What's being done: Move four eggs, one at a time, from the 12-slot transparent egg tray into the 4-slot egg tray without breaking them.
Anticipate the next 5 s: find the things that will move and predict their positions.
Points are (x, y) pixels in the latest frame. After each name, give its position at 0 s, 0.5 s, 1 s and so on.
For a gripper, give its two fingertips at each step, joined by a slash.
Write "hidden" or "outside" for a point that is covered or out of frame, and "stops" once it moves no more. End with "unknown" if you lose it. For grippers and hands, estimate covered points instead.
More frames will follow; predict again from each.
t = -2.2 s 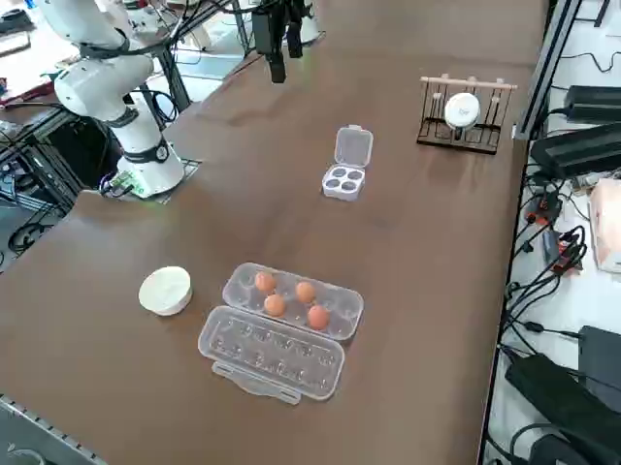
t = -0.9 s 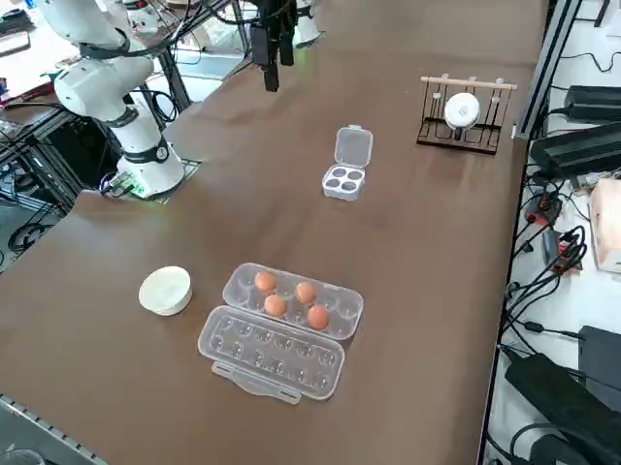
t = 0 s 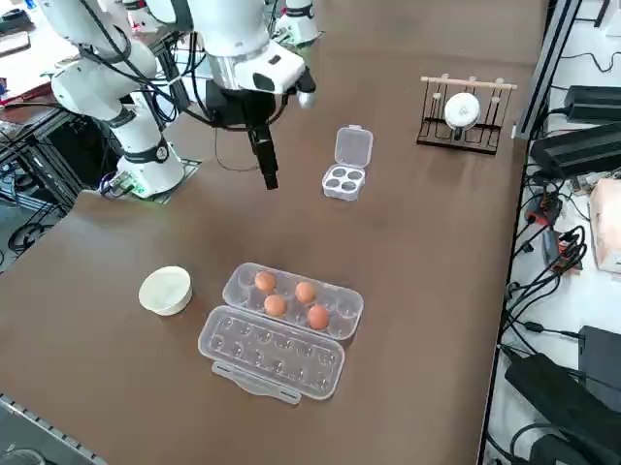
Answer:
brown egg: (265, 281) (265, 281) (265, 281) (265, 281) (265, 281) (265, 281) (264, 281) (264, 281) (264, 281) (264, 282) (263, 262)
gripper: (272, 188)/(263, 158) (292, 219)/(272, 192) (283, 255)/(260, 230) (281, 272)/(256, 250) (277, 279)/(251, 260) (274, 284)/(249, 265) (275, 285)/(250, 267) (277, 288)/(253, 272) (278, 290)/(256, 276) (276, 289)/(258, 278) (272, 284)/(255, 272)

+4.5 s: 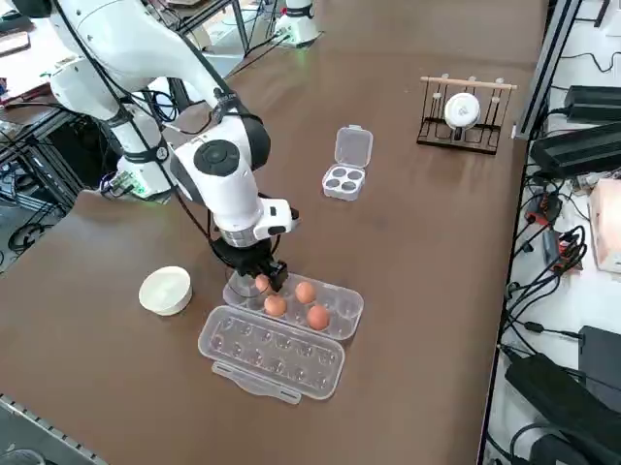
brown egg: (264, 282) (263, 262) (262, 242) (293, 197) (327, 155) (345, 146) (350, 152) (347, 160) (342, 165) stops
gripper: (276, 289)/(258, 278) (272, 284)/(255, 272) (269, 256)/(253, 241) (302, 201)/(290, 185) (337, 160)/(329, 145) (354, 151)/(349, 138) (357, 156)/(353, 143) (351, 167)/(347, 155) (346, 172)/(342, 159) stops

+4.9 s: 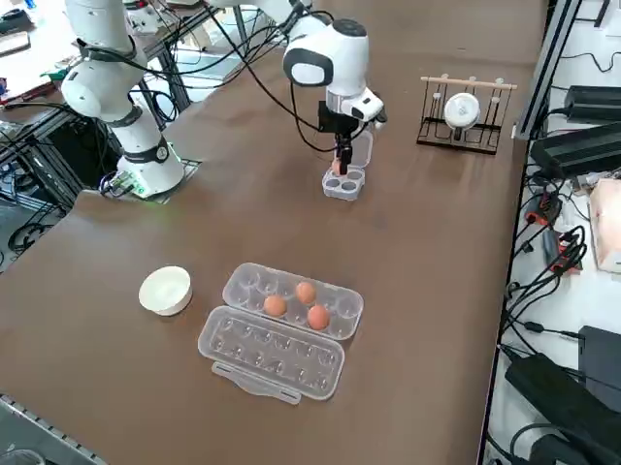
gripper: (343, 173)/(340, 160) (341, 175)/(339, 155) (343, 166)/(341, 144) (339, 169)/(339, 143) (322, 210)/(316, 179) (316, 257)/(294, 229) (320, 286)/(290, 265) (322, 294)/(290, 275) (319, 304)/(288, 286) (318, 304)/(288, 287) (317, 302)/(292, 288)

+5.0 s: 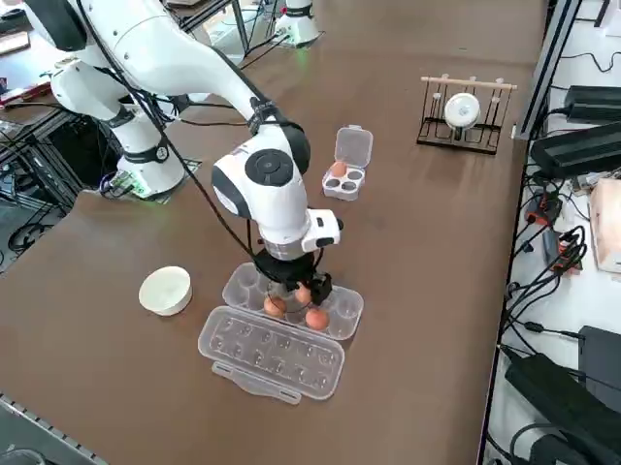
brown egg: (304, 293) (302, 290) (301, 287) (305, 250) (329, 208) (347, 180) (353, 170) (359, 159) (358, 160) (355, 164) (351, 168)
gripper: (317, 302)/(292, 288) (315, 301)/(296, 291) (311, 295)/(292, 283) (312, 261)/(295, 246) (338, 213)/(325, 197) (354, 181)/(347, 166) (363, 171)/(359, 157) (364, 163)/(363, 150) (359, 169)/(358, 156) (354, 173)/(354, 160) (352, 174)/(352, 161)

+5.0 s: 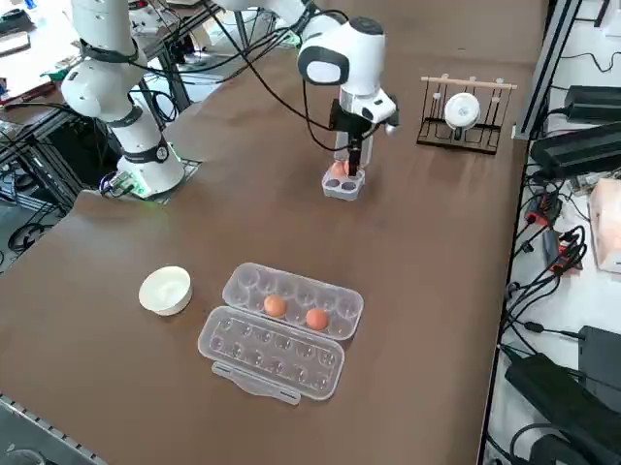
gripper: (352, 174)/(352, 161) (353, 174)/(353, 158) (357, 170)/(358, 148) (350, 177)/(353, 153) (332, 211)/(330, 181) (318, 253)/(301, 223) (313, 304)/(286, 276) (332, 315)/(300, 292) (338, 320)/(304, 299) (335, 323)/(303, 304) (329, 328)/(300, 309)

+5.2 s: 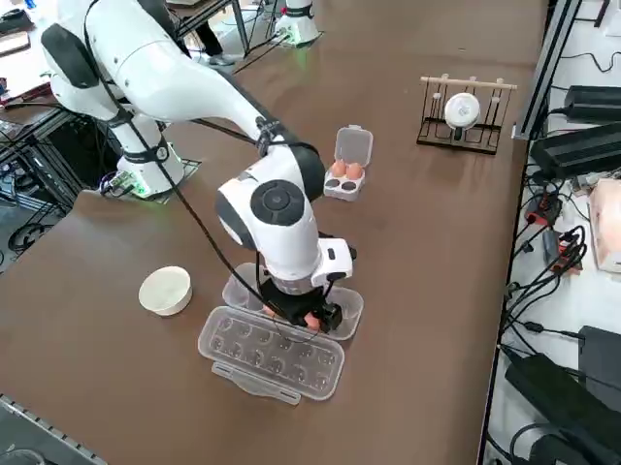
reddish-brown egg: (313, 319) (314, 319) (315, 319) (316, 319) (317, 318) (319, 312) (321, 306) (327, 269) (334, 221) (337, 200) (340, 187)
gripper: (326, 329)/(299, 311) (326, 329)/(300, 312) (328, 328)/(301, 310) (328, 328)/(301, 311) (328, 326)/(307, 313) (329, 326)/(309, 313) (333, 316)/(312, 303) (335, 284)/(315, 269) (343, 229)/(328, 211) (346, 191)/(337, 173) (350, 182)/(345, 166)

